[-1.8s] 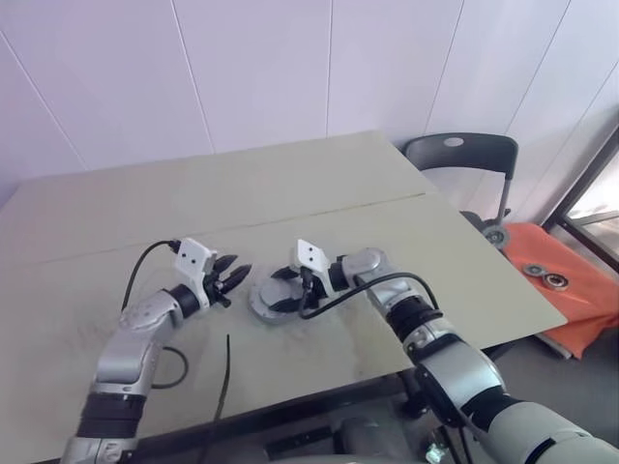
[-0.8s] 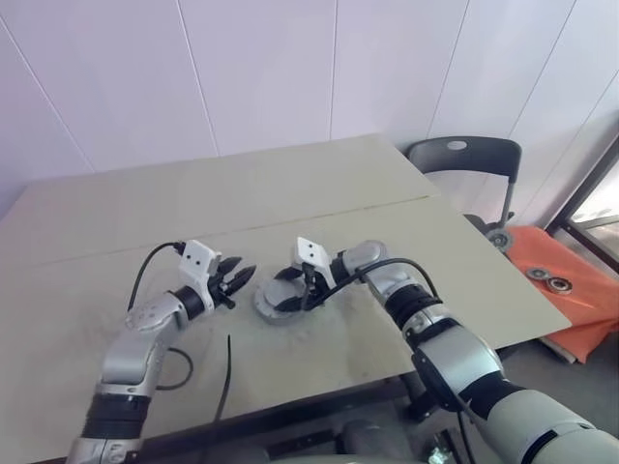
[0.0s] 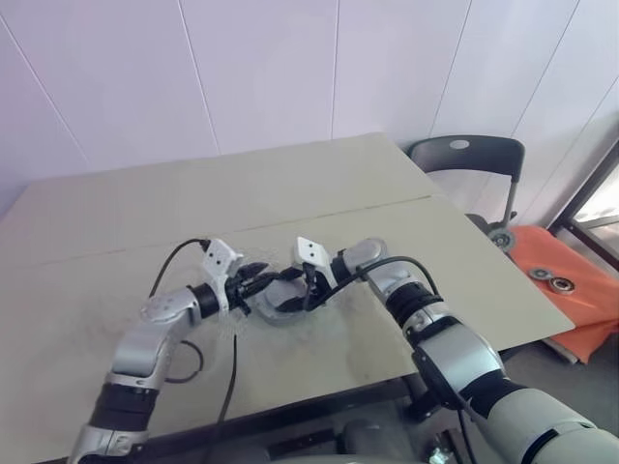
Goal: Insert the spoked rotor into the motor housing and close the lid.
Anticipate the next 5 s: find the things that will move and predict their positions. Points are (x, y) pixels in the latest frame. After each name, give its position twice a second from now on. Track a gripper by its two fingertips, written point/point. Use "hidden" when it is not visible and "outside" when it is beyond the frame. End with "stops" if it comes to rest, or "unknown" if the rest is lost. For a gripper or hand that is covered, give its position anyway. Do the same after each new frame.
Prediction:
left gripper: (269, 264)/(279, 275) (279, 278)/(283, 283) (293, 272)/(299, 275) (284, 287)/(290, 290) (273, 291)/(280, 294) (271, 290)/(278, 293) (271, 290)/(278, 293) (271, 286)/(278, 289) stops
right gripper: (276, 277)/(276, 309) (276, 277)/(276, 309) (276, 278)/(276, 309) (277, 279)/(277, 310) (277, 279)/(277, 310) (277, 279)/(277, 310) (277, 279)/(278, 313) (295, 275)/(296, 309) (308, 264)/(305, 288) (315, 284)/(320, 288) (314, 300)/(325, 306)

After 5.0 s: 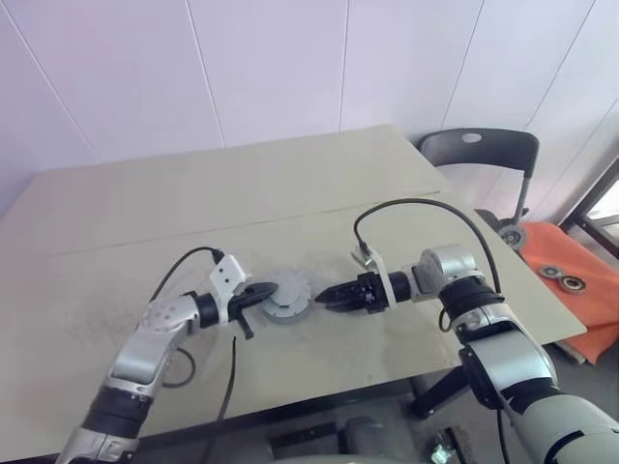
round gray motor housing with lid: (286, 297) (287, 297) (284, 297) (276, 298) (272, 297) (270, 296) (263, 294) (260, 293) (260, 292) (258, 291) (254, 292)
left gripper: (272, 283)/(279, 286) (273, 282)/(280, 285) (271, 281)/(277, 284) (264, 282)/(271, 284) (262, 281)/(269, 283) (254, 280)/(261, 282) (248, 280)/(255, 282) stops
right gripper: (314, 300)/(325, 306) (302, 299)/(317, 306) (290, 295)/(308, 307) (282, 289)/(300, 305) (282, 299)/(297, 309) (283, 301)/(295, 309) (280, 295)/(290, 304) (277, 292)/(288, 300) (277, 290)/(287, 298) (274, 288)/(285, 297) (271, 287)/(281, 295)

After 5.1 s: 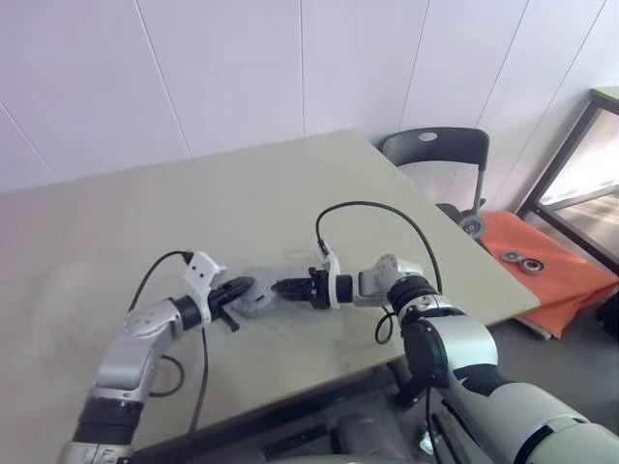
round gray motor housing with lid: (253, 292) (251, 290) (248, 288) (247, 288) (246, 290) (246, 291) (243, 291) (246, 278) (232, 276) (226, 252) (228, 250)
left gripper: (249, 277)/(255, 279) (232, 282)/(238, 284) (227, 283)/(234, 285) (228, 282)/(235, 284) (230, 280)/(237, 282) (231, 279)/(238, 281) (218, 273)/(226, 275) (197, 272)/(205, 273) (141, 250)/(149, 249) (168, 283)/(172, 281) (180, 269)/(183, 266)
right gripper: (270, 287)/(280, 295) (267, 283)/(276, 292) (264, 279)/(274, 289) (263, 280)/(274, 289) (263, 284)/(274, 292) (263, 284)/(274, 292) (262, 285)/(274, 293) (264, 273)/(274, 284) (252, 271)/(261, 283) (247, 249)/(255, 262) (248, 246)/(257, 260)

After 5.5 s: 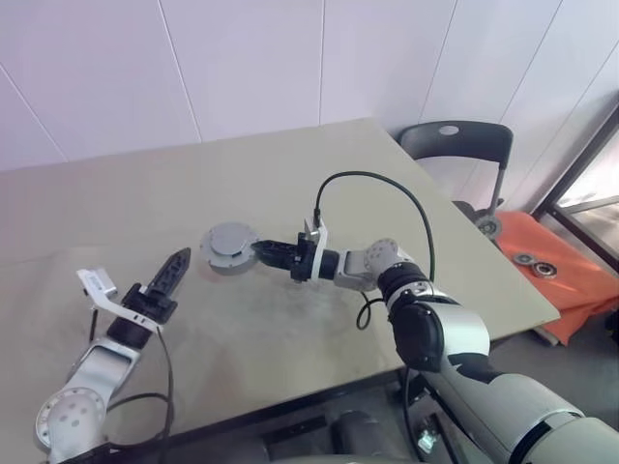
round gray motor housing with lid: (230, 248) (234, 248) (242, 246) (246, 245) (242, 244) (243, 242) (241, 241) (241, 240) (240, 239) (239, 235) (238, 232)
left gripper: (187, 251)/(190, 247) (215, 258)/(219, 252) (219, 251)/(221, 243) (223, 251)/(226, 242) (226, 248)/(229, 235) (239, 241)/(243, 227) (244, 239)/(250, 226) (243, 236)/(248, 223) (242, 234)/(247, 221) (240, 230)/(245, 217) (238, 227)/(242, 213)
right gripper: (251, 245)/(259, 258) (253, 245)/(262, 257) (259, 244)/(268, 256) (263, 243)/(272, 255) (260, 242)/(269, 254) (260, 244)/(269, 256) (257, 245)/(267, 257) (257, 244)/(267, 256) (257, 242)/(267, 255) (256, 239)/(266, 253) (255, 236)/(265, 251)

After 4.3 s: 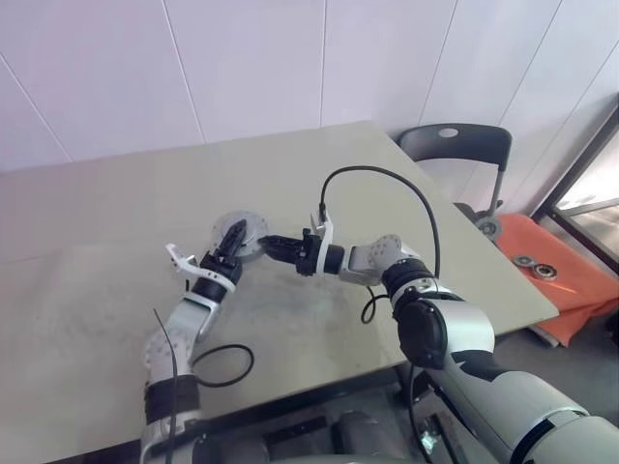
round gray motor housing with lid: (240, 237) (239, 233) (238, 229) (237, 226) (188, 221) (139, 217) (87, 223) (48, 251) (30, 269) (48, 281) (56, 286)
left gripper: (241, 232)/(246, 218) (239, 228)/(243, 214) (237, 224)/(241, 210) (235, 221)/(239, 207) (188, 215)/(189, 201) (141, 209)/(140, 195) (90, 216)/(88, 202) (52, 243)/(49, 230) (34, 261)/(29, 248) (54, 275)/(52, 263) (64, 280)/(62, 268)
right gripper: (256, 240)/(266, 253) (256, 237)/(265, 252) (255, 234)/(264, 250) (254, 232)/(263, 248) (257, 236)/(266, 252) (259, 241)/(268, 255) (264, 244)/(275, 256) (284, 236)/(293, 246) (291, 235)/(301, 244) stops

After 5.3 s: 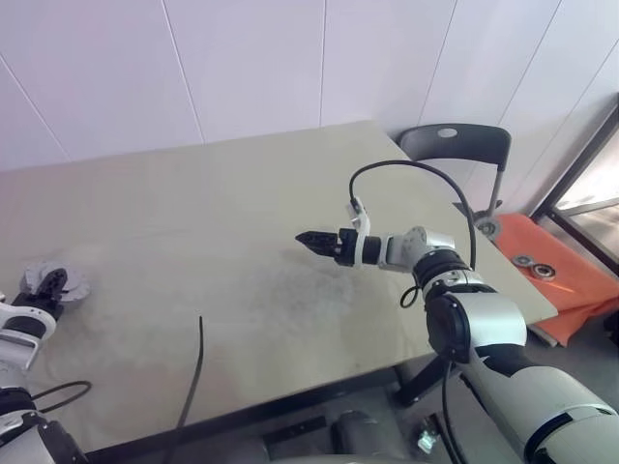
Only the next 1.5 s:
round gray motor housing with lid: (56, 285) (51, 290) (47, 304) (48, 302)
left gripper: (65, 279)/(64, 268) (54, 278)/(67, 265) (10, 302)/(19, 289) (23, 247)/(58, 239)
right gripper: (295, 238)/(304, 245) (297, 240)/(305, 246) (290, 243)/(297, 247) (296, 253)/(300, 255)

